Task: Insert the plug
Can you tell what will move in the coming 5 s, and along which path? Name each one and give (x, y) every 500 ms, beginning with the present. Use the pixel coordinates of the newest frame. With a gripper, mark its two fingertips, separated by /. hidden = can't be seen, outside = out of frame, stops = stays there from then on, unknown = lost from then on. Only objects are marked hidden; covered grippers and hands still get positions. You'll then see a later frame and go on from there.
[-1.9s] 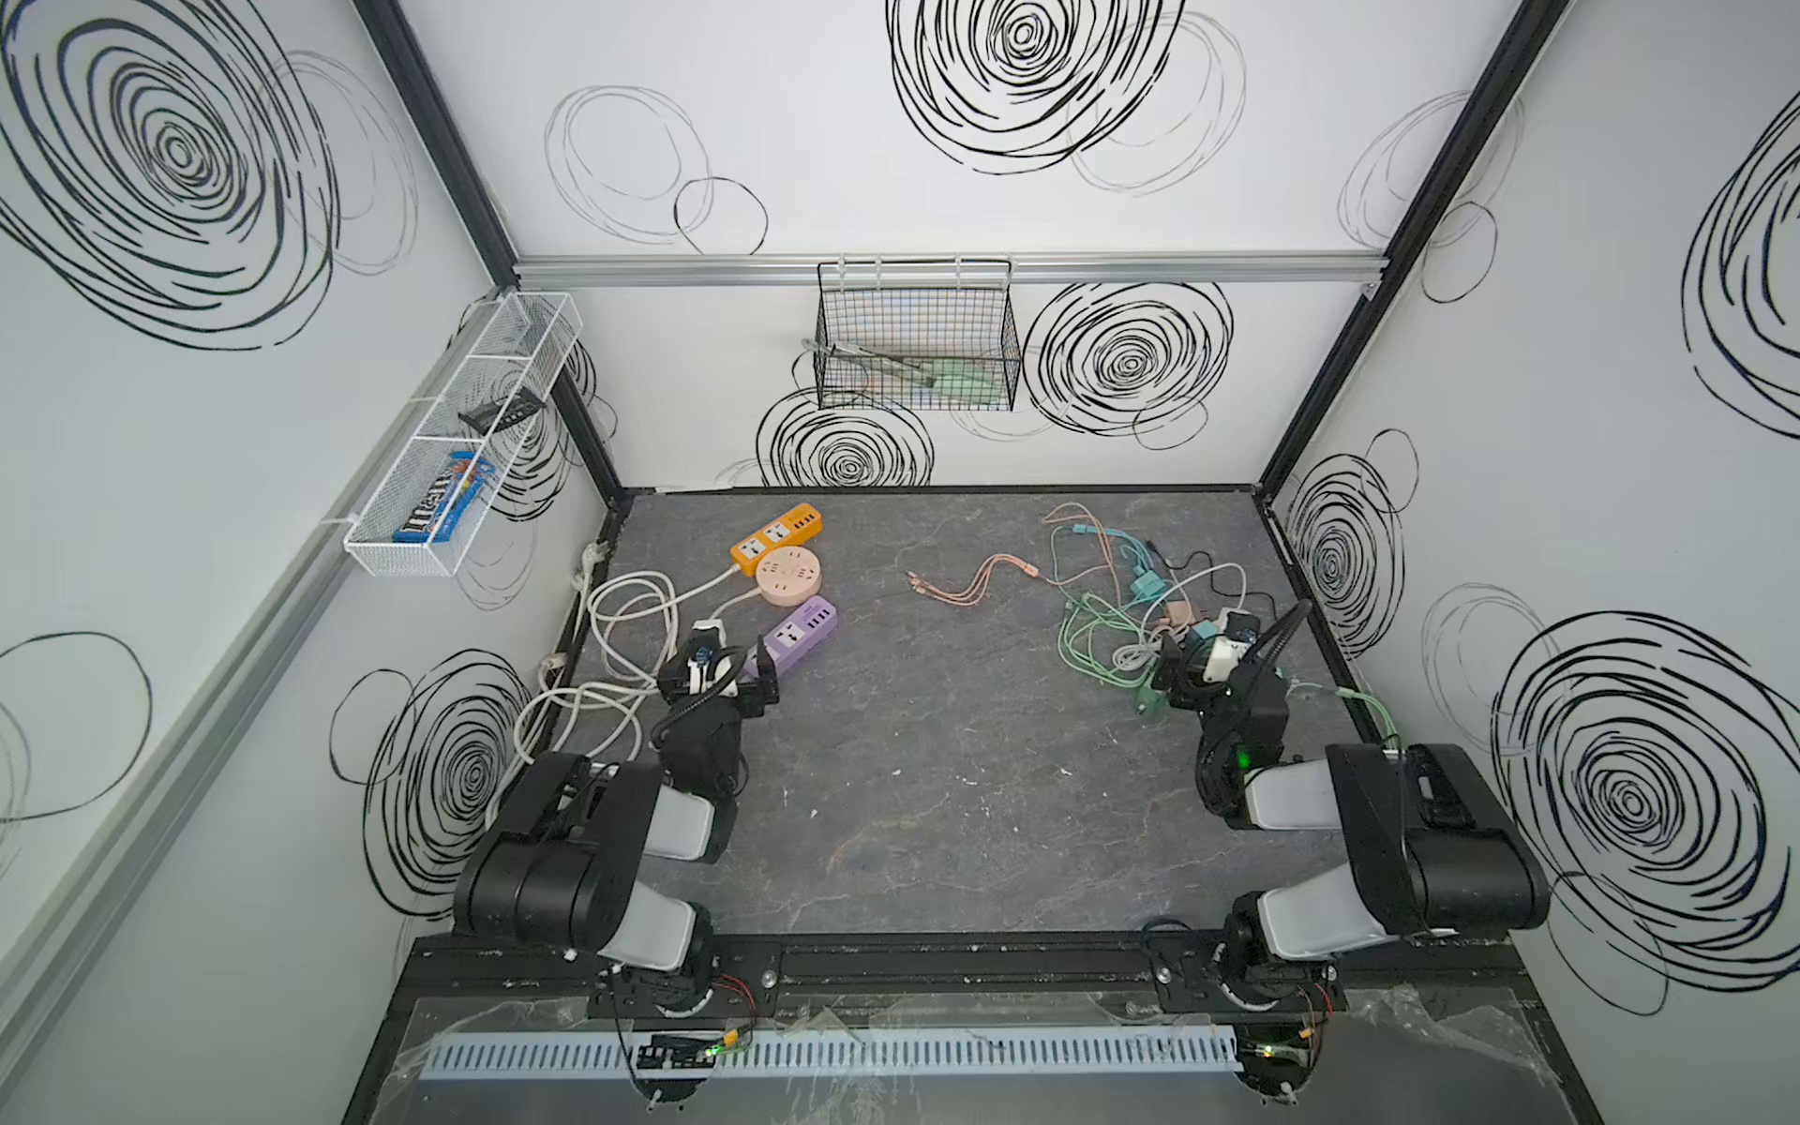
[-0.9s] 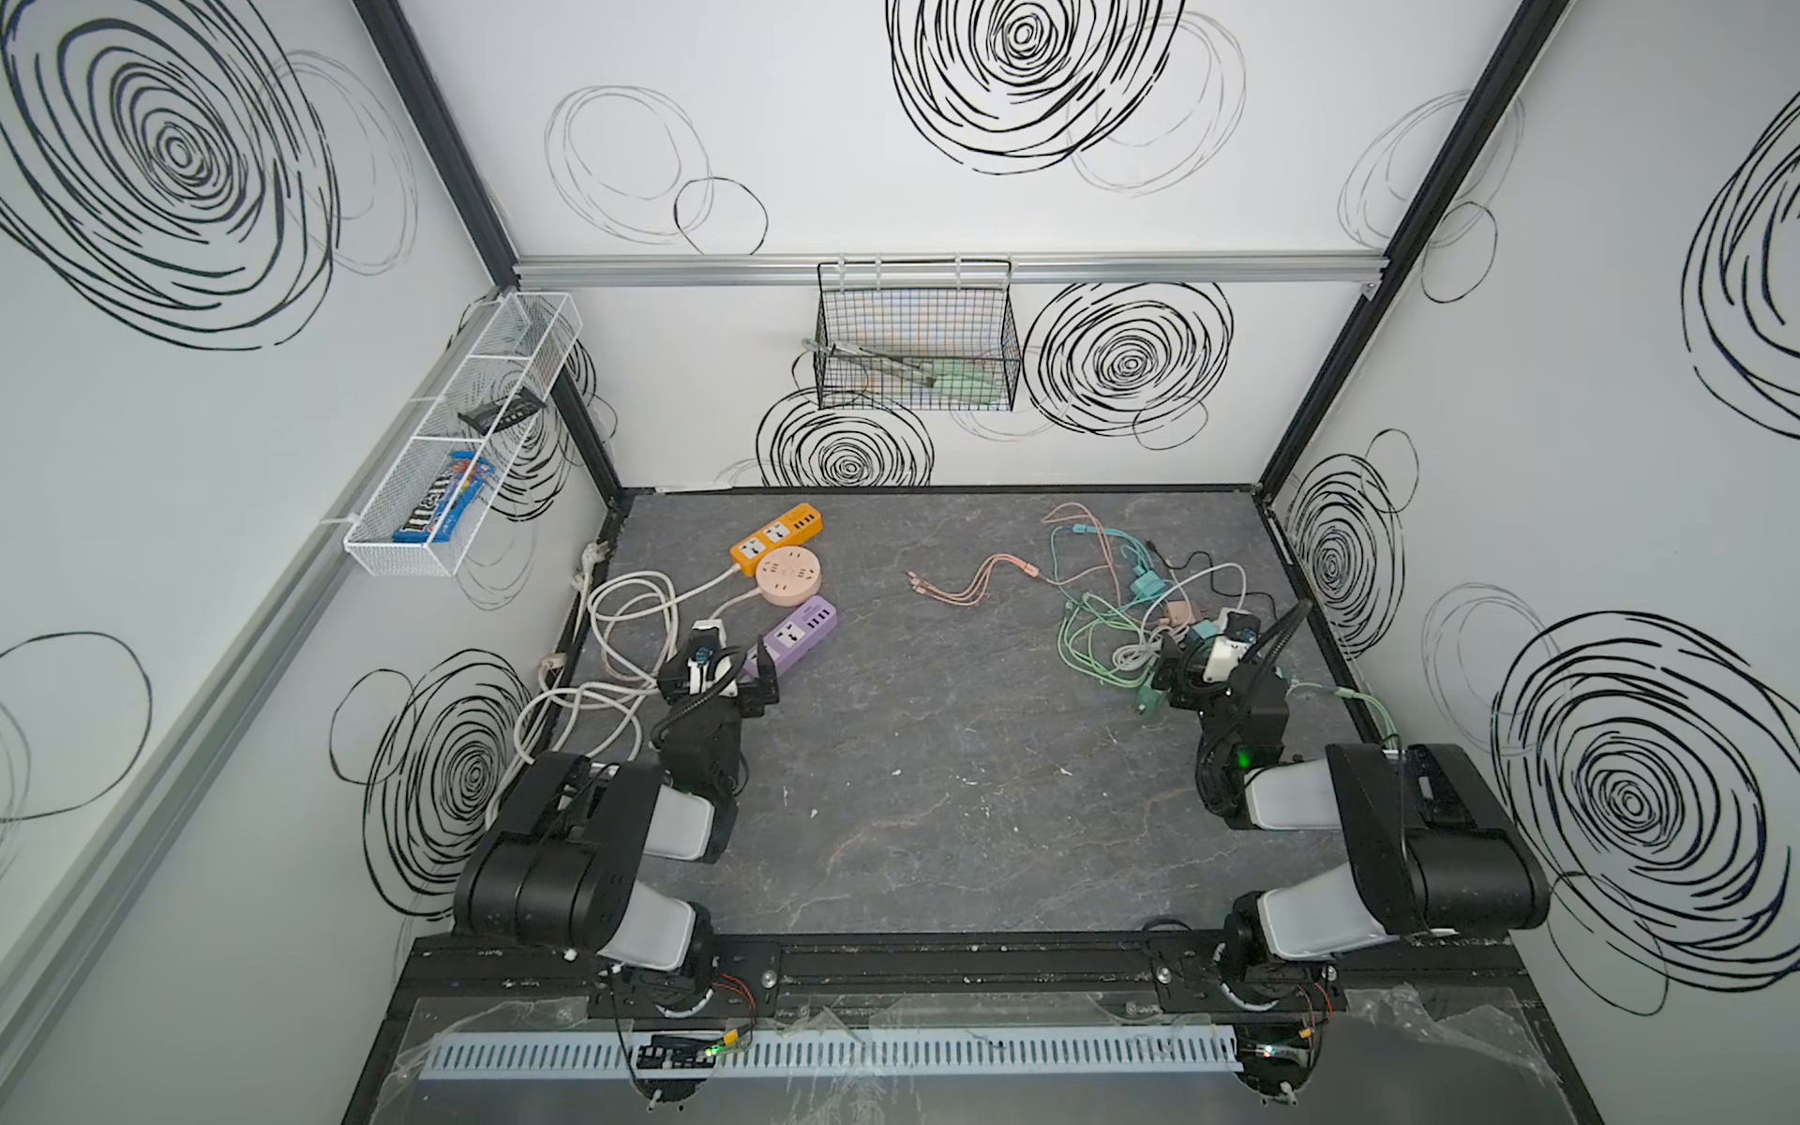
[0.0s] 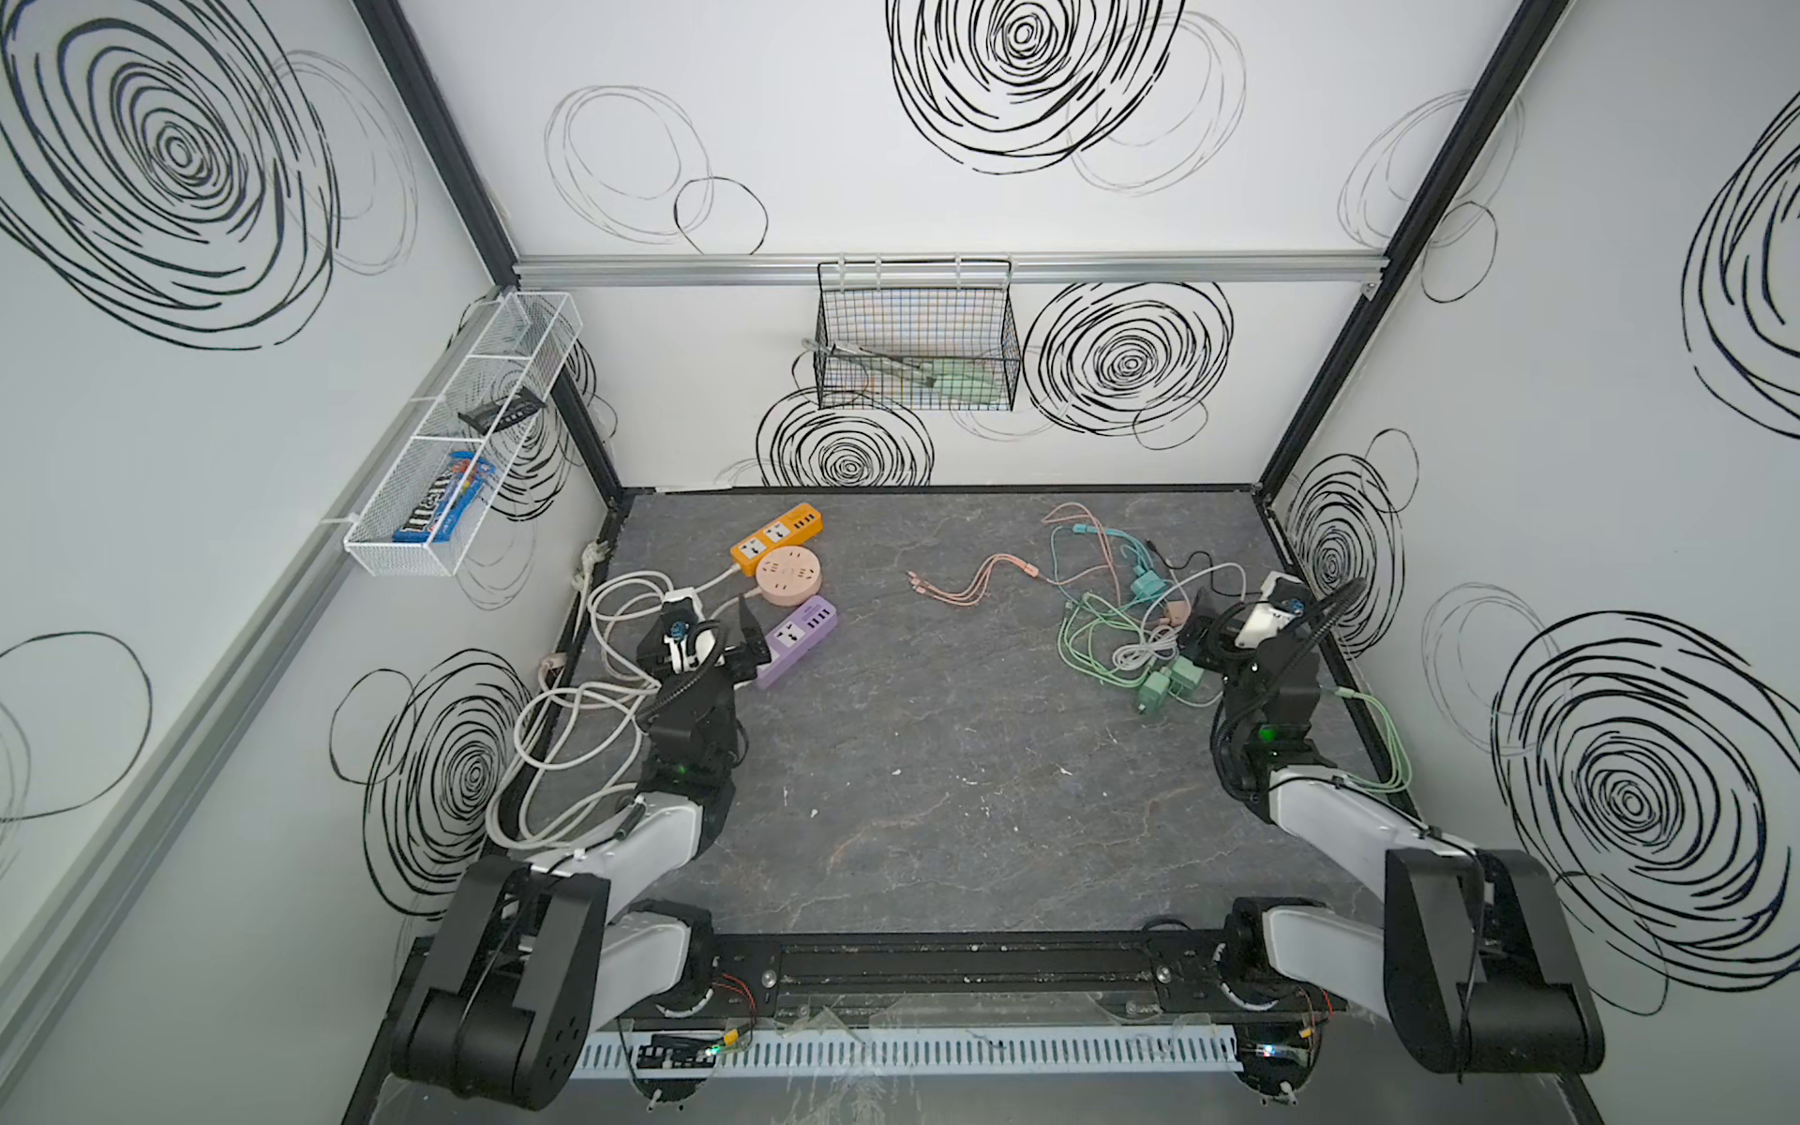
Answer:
orange power strip: (776, 537) (776, 537) (776, 537) (776, 537) (778, 537) (784, 545) (818, 599) (838, 649) (838, 652) (838, 652) (863, 654)
round pink power socket: (787, 574) (787, 574) (787, 574) (787, 574) (787, 574) (795, 581) (825, 639) (838, 692) stops
purple power strip: (787, 641) (787, 641) (787, 641) (787, 641) (787, 641) (787, 644) (797, 697) (794, 748) stops
left gripper: (661, 607)/(745, 596) (703, 546)/(773, 546) (751, 520)/(794, 534) (764, 494)/(790, 520) (761, 484)/(784, 511) (772, 491)/(797, 512) (825, 532)/(850, 551) (869, 566)/(892, 591) (844, 556)/(866, 585) (815, 573)/(835, 609) (846, 589)/(862, 623)
right gripper: (1184, 624)/(1223, 602) (1187, 599)/(1218, 571) (1151, 621)/(1182, 593) (1138, 622)/(1171, 595) (1139, 616)/(1173, 591) (1136, 616)/(1170, 591) (1111, 610)/(1144, 587) (1077, 607)/(1111, 588) (1077, 603)/(1112, 583) (1093, 599)/(1127, 580) (1106, 599)/(1138, 579)

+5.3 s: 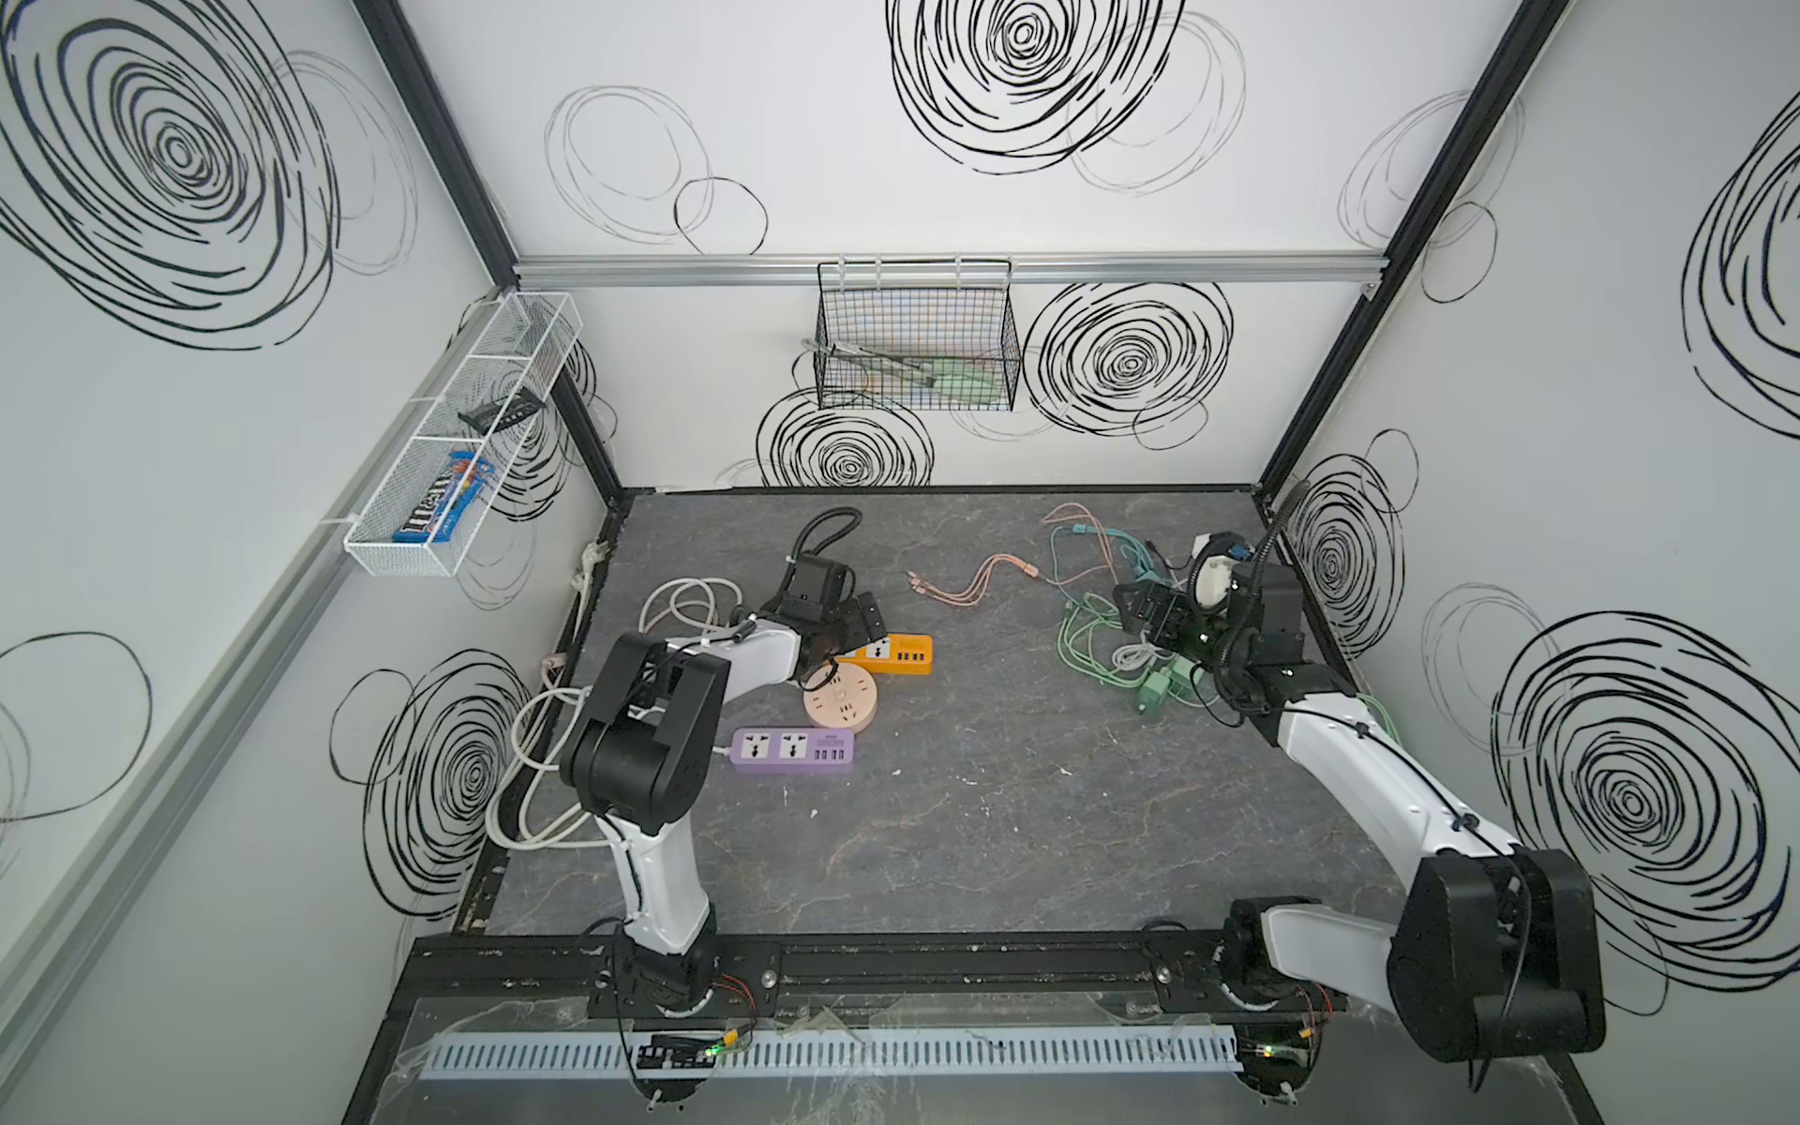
orange power strip: (880, 655) (951, 672) (959, 681) (966, 685) (965, 680) (954, 669) stops
left gripper: (869, 599)/(883, 633) (939, 613)/(953, 650) (941, 615)/(955, 653) (939, 633)/(951, 673) (934, 655)/(941, 698) stops
right gripper: (1114, 599)/(1145, 579) (1117, 605)/(1147, 585) (1062, 640)/(1095, 618) (1015, 685)/(1044, 659) (984, 713)/(1006, 682) (967, 694)/(989, 663) (1034, 655)/(1057, 629) (1106, 687)/(1124, 660) (1122, 705)/(1141, 677) (1141, 703)/(1161, 674) (1172, 659)/(1196, 635)

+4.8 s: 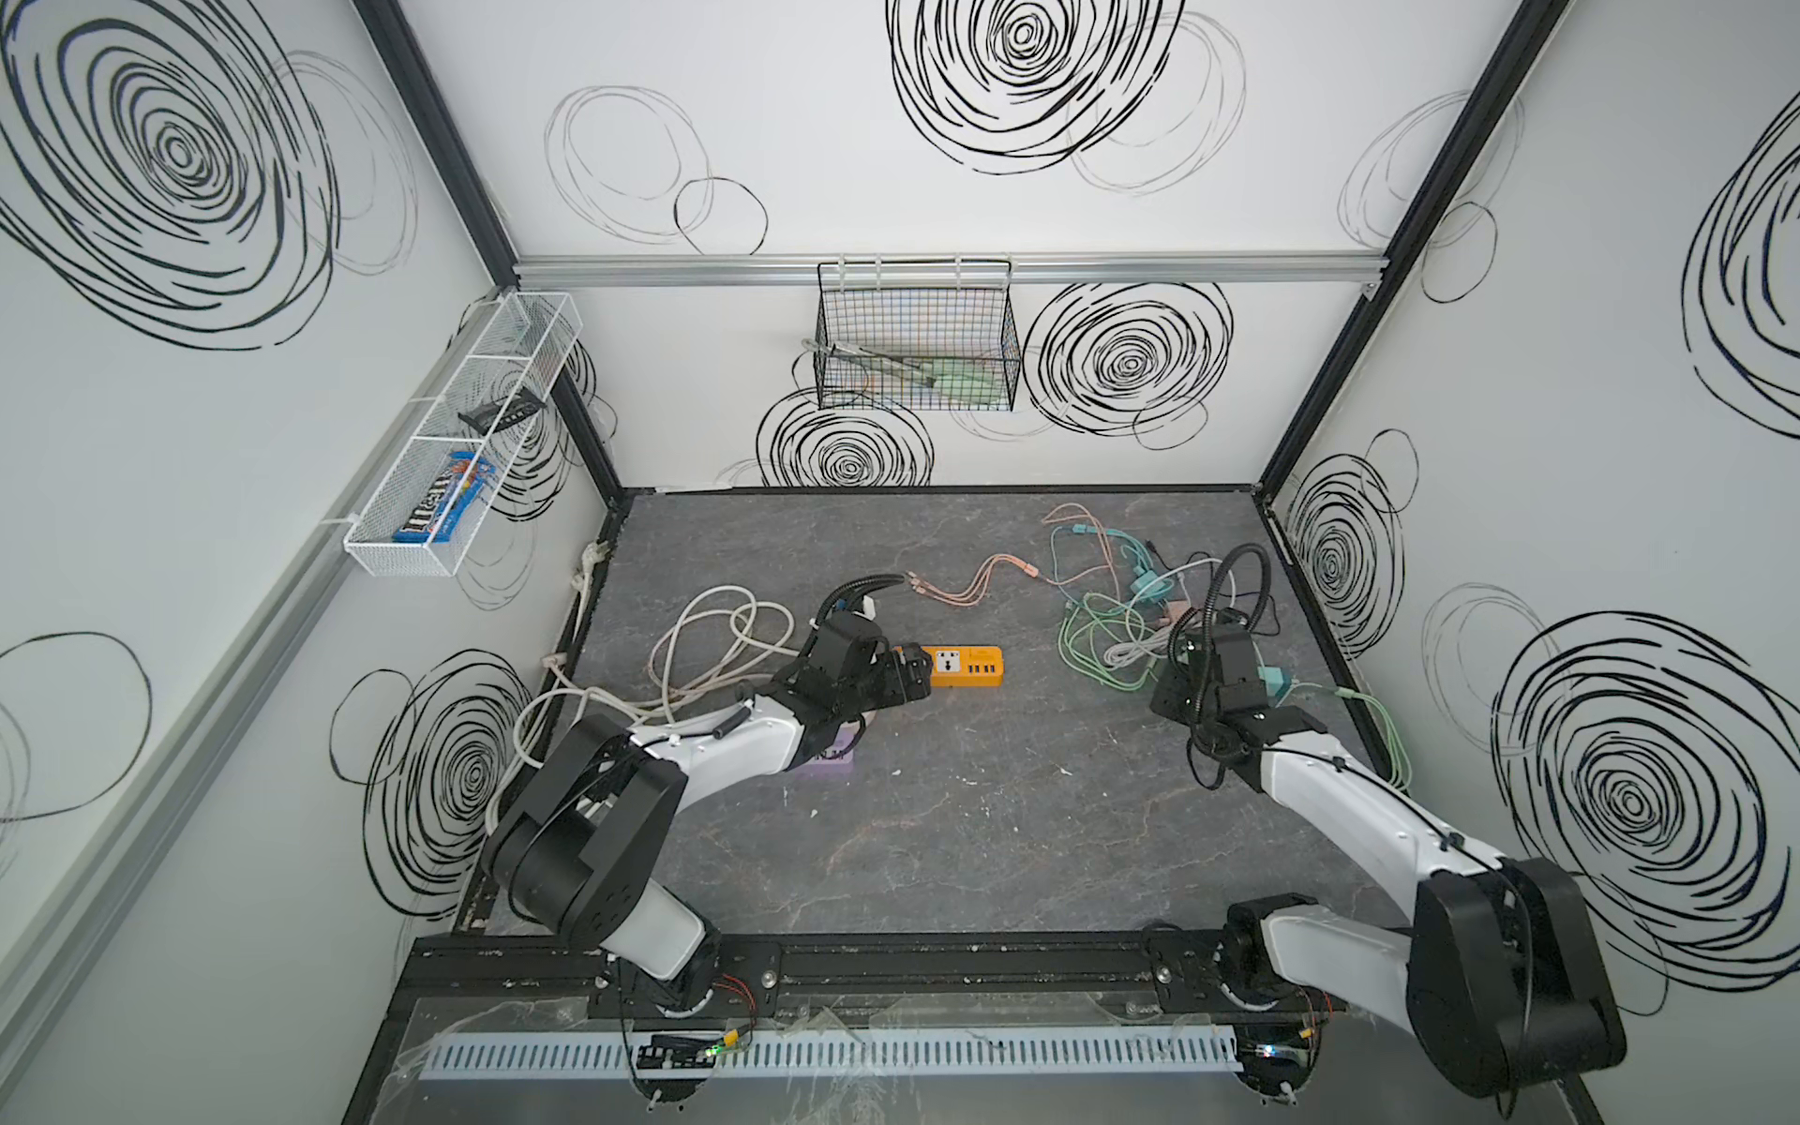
green charger plug: hidden (1218, 574) (1260, 437) (1161, 387) (1150, 381) (1163, 380) (1186, 380) (1163, 380) (1018, 437) (941, 489) (959, 509)
coiled white cable: (1133, 650) (1147, 638) (1115, 619) (1091, 621) (1094, 627) (1096, 632) (1085, 627) stops
left gripper: (925, 647)/(928, 692) (934, 647)/(934, 692) (961, 654)/(949, 697) (1038, 643)/(1004, 688) (1089, 603)/(1059, 650) (1117, 559)/(1087, 608) (1040, 491)/(1026, 525) (898, 311)/(896, 344) (772, 317)/(777, 345) (726, 382)/(731, 409) (740, 472)/(737, 498)
right gripper: (1153, 700)/(1173, 672) (1201, 596)/(1232, 579) (1238, 457)/(1279, 453) (1150, 412)/(1193, 397) (1142, 406)/(1184, 387) (1154, 405)/(1197, 388) (1172, 402)/(1217, 388) (1152, 402)/(1193, 390) (1013, 457)/(1042, 439) (940, 508)/(963, 489) (956, 526)/(979, 509)

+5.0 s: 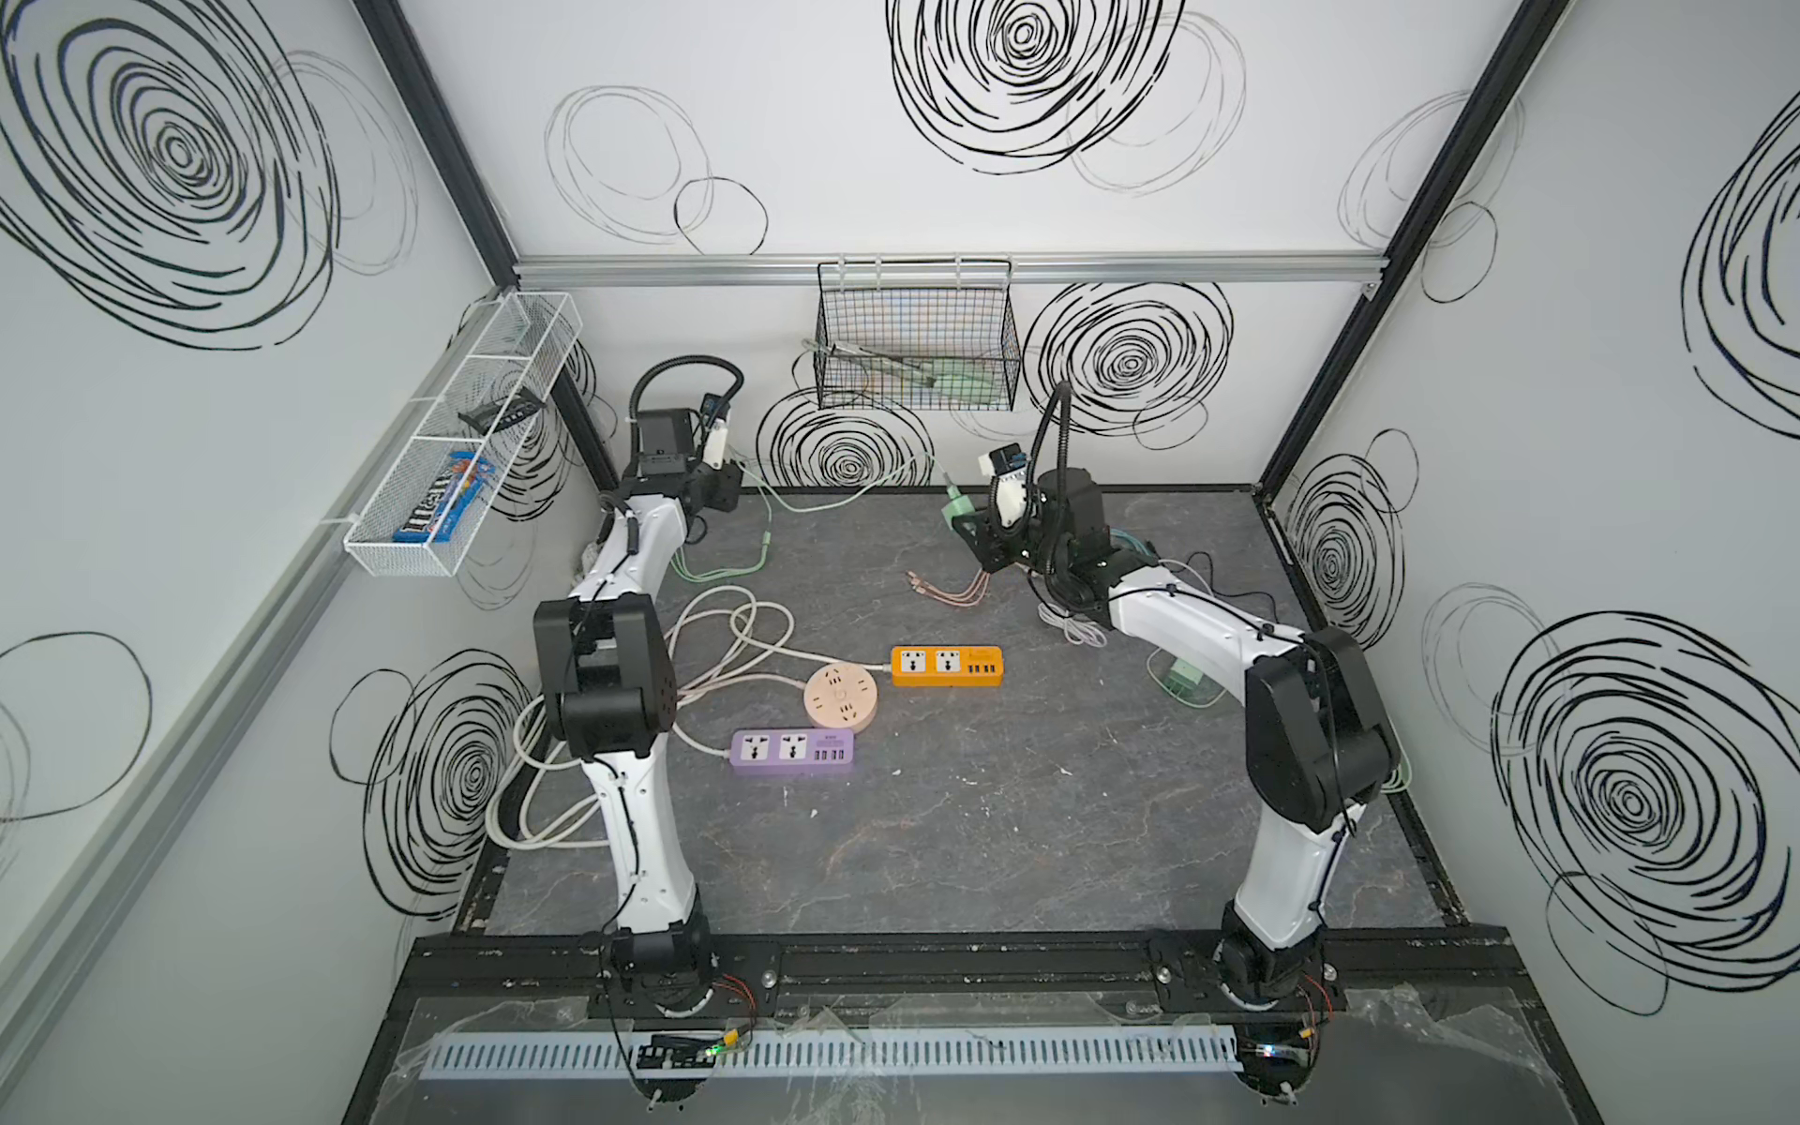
green charger plug: (959, 509) (966, 539) (951, 574) (941, 593) (935, 602) (931, 605) (931, 597) (905, 567) (899, 566) (913, 615) (914, 626)
left gripper: (740, 472)/(737, 498) (805, 521)/(796, 546) (869, 557)/(862, 574) (904, 576)/(899, 597) (921, 583)/(915, 616) (931, 588)/(925, 627) (926, 590)/(925, 611) (896, 562)/(902, 581) (891, 560)/(896, 580) (910, 607)/(910, 630) (910, 614)/(908, 637)
right gripper: (956, 526)/(979, 509) (966, 556)/(984, 538) (953, 591)/(970, 572) (945, 609)/(960, 589) (940, 617)/(952, 595) (937, 622)/(948, 599) (934, 622)/(953, 594) (957, 619)/(990, 607) (1020, 593)/(1048, 582) (1055, 591)/(1078, 582) (1058, 591)/(1080, 583)

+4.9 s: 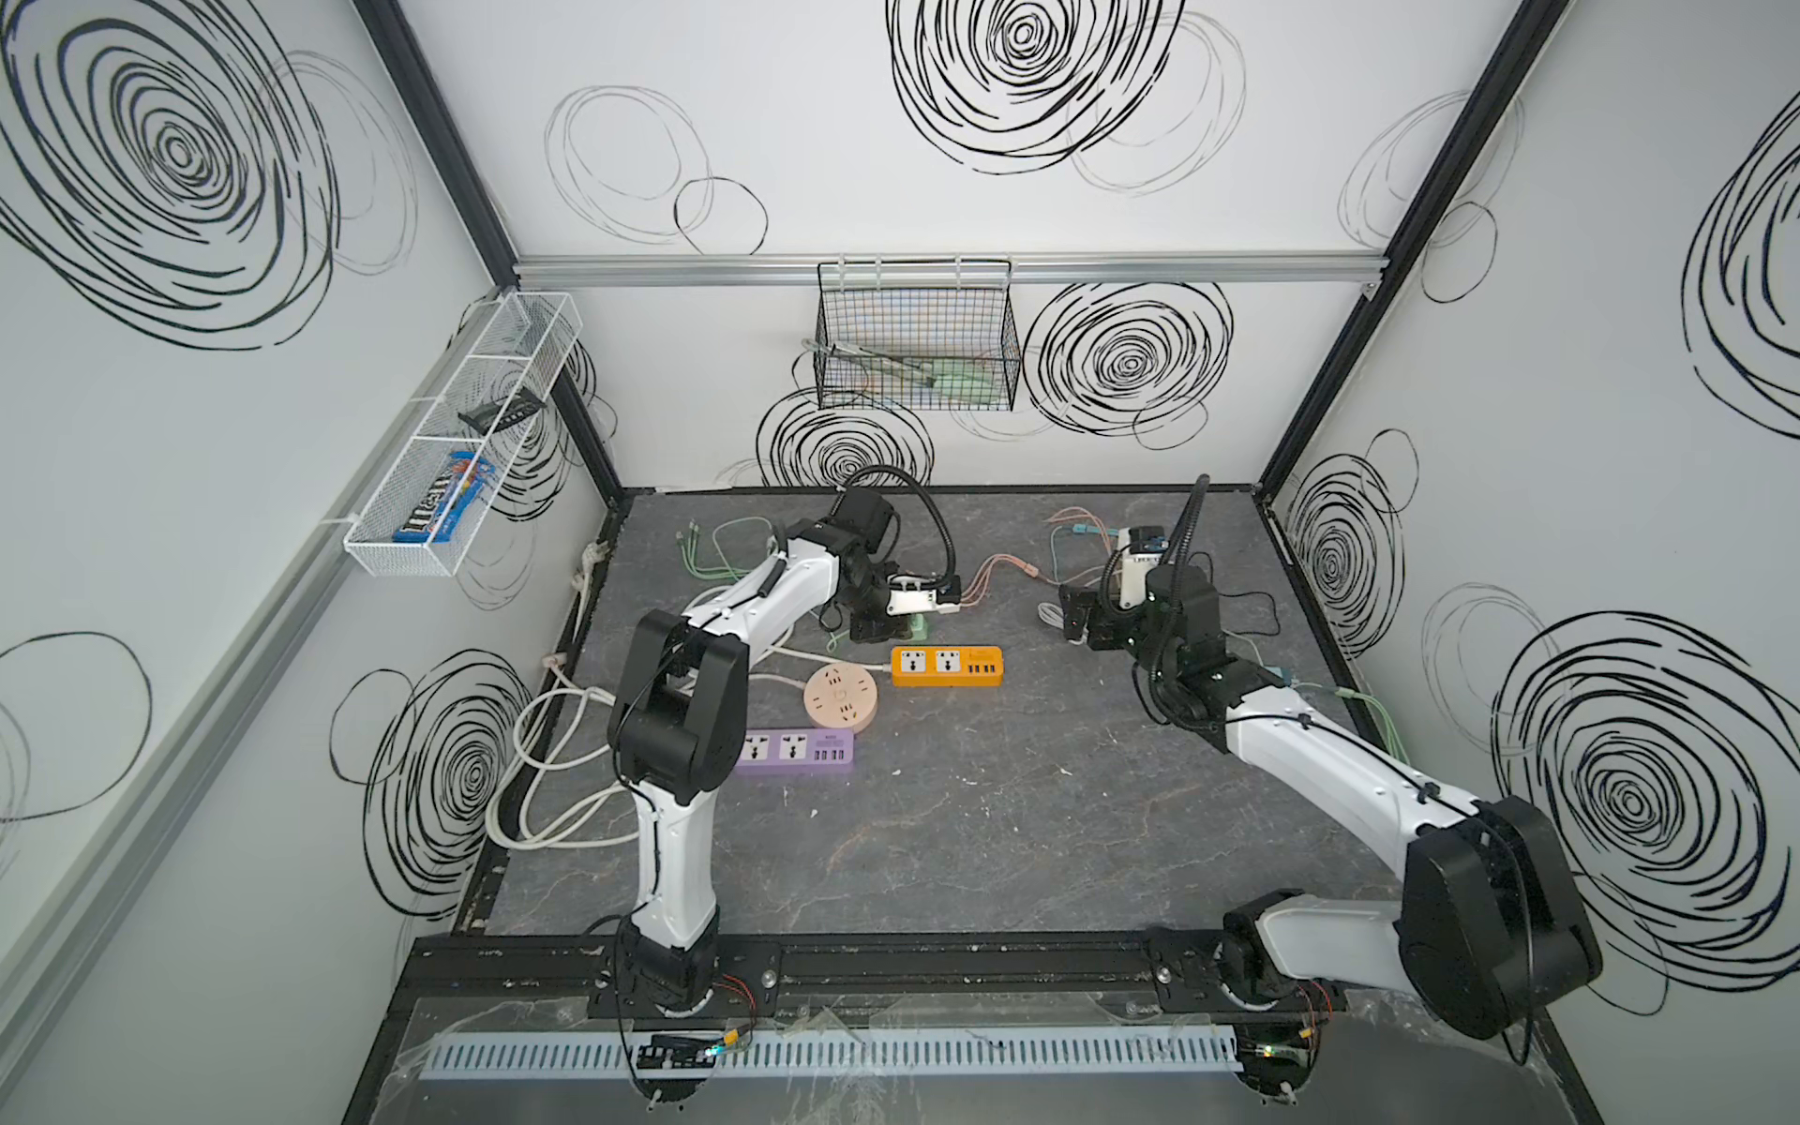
left gripper: (911, 613)/(908, 636) (906, 623)/(904, 646) (908, 627)/(903, 649) (911, 627)/(905, 650) (911, 598)/(916, 616) (921, 564)/(927, 587) (954, 533)/(930, 583) (917, 556)/(916, 597) (902, 573)/(912, 610) (913, 585)/(921, 620) (937, 593)/(937, 631)
right gripper: (1057, 591)/(1080, 582) (1060, 593)/(1083, 585) (1060, 593)/(1083, 585) (1063, 596)/(1085, 585) (1095, 596)/(1119, 583) (1128, 613)/(1154, 597) (1151, 672)/(1176, 647) (1156, 676)/(1181, 652) (1160, 678)/(1184, 657) (1164, 675)/(1188, 657) (1180, 634)/(1208, 621)

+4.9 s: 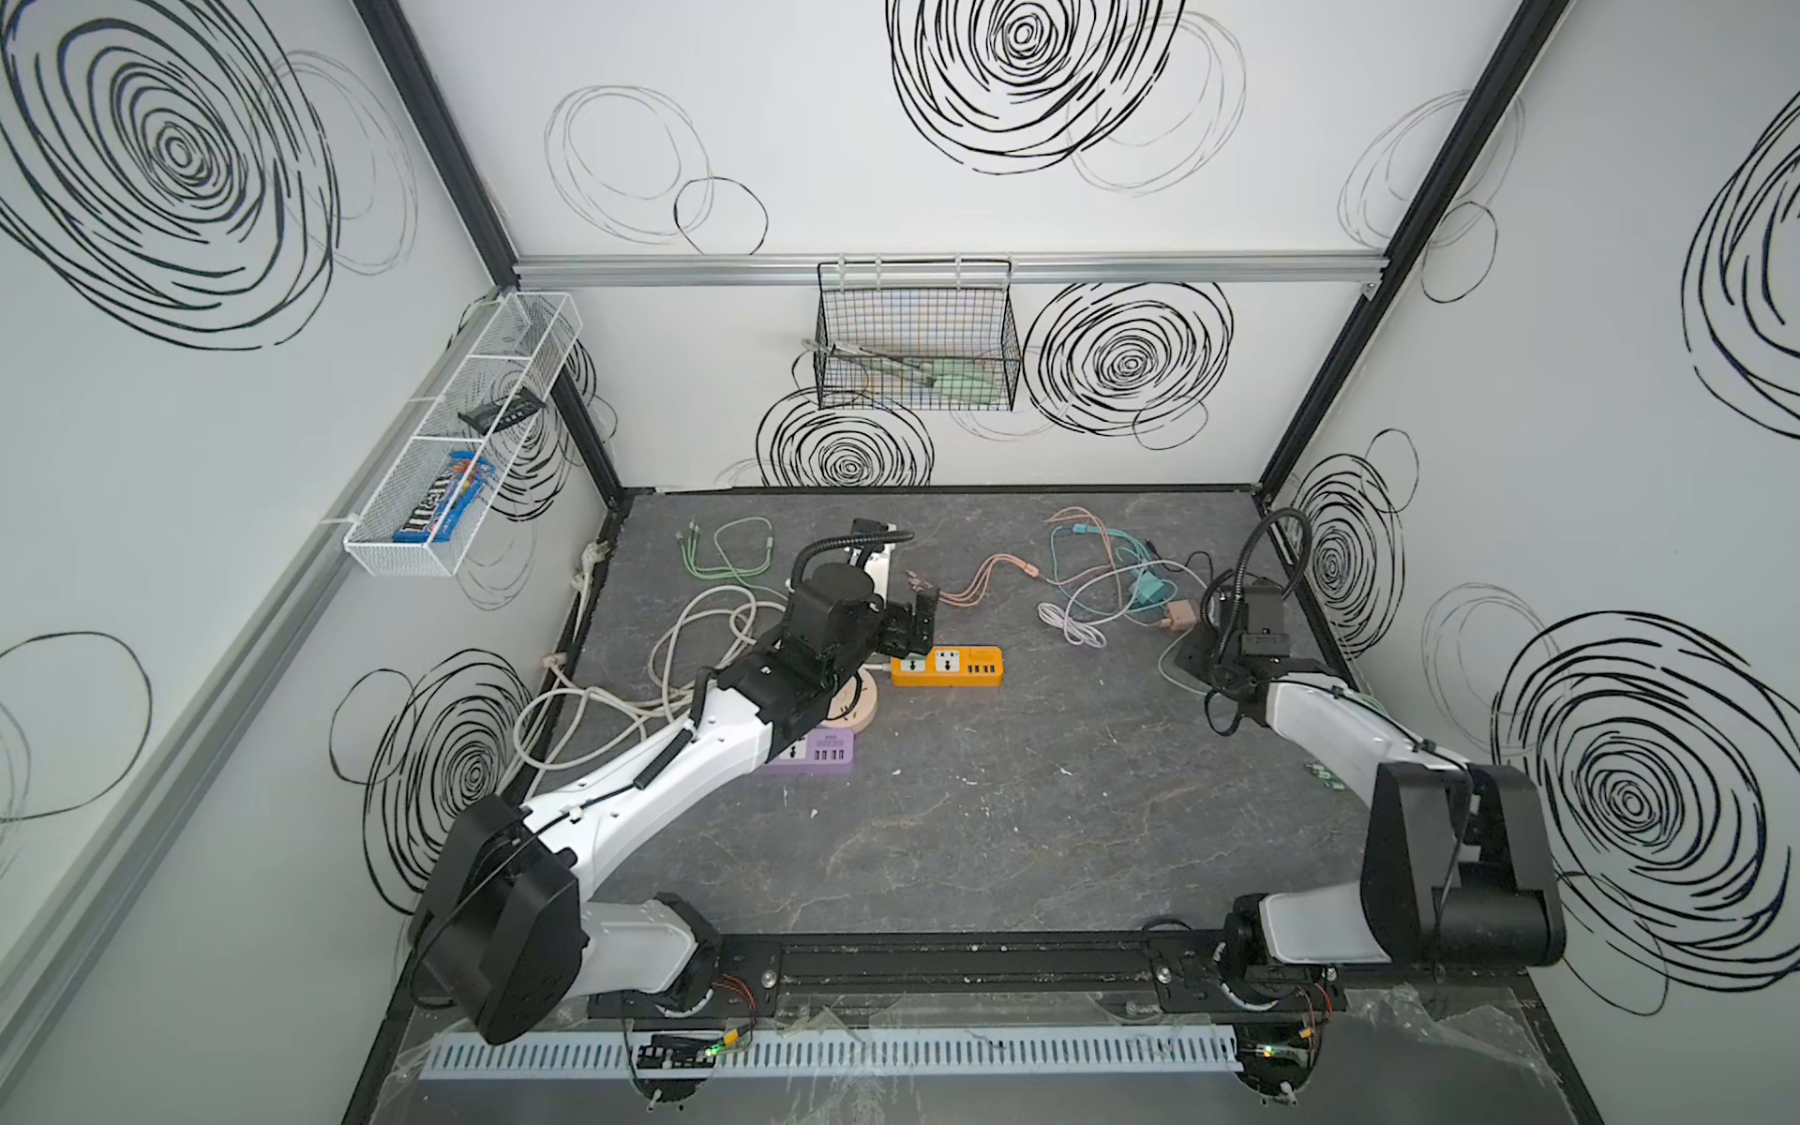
green charger plug: hidden (1215, 557) (1088, 591) (1038, 619) (1030, 622) (1021, 626) (1016, 627) (1015, 629) (1002, 634) (978, 640) (959, 634)
teal charger plug: hidden (1201, 647) hidden hidden hidden hidden (1122, 678) (1122, 678) hidden hidden hidden
left gripper: (925, 593)/(931, 630) (970, 593)/(953, 636) (1018, 591)/(984, 624) (1024, 602)/(998, 633) (1025, 609)/(1004, 636) (1026, 616)/(1010, 640) (1023, 619)/(1009, 640) (1021, 620)/(1007, 640) (1008, 625)/(995, 645) (986, 632)/(974, 651) (967, 625)/(956, 646)
right gripper: (1176, 658)/(1201, 641) (1192, 568)/(1229, 565) (1074, 610)/(1102, 588) (1027, 636)/(1049, 613) (1018, 641)/(1042, 611) (1010, 647)/(1035, 608) (1068, 616)/(1096, 599) (1100, 634)/(1129, 617) (1112, 654)/(1138, 627) (1141, 643)/(1165, 616) (1151, 642)/(1174, 618)

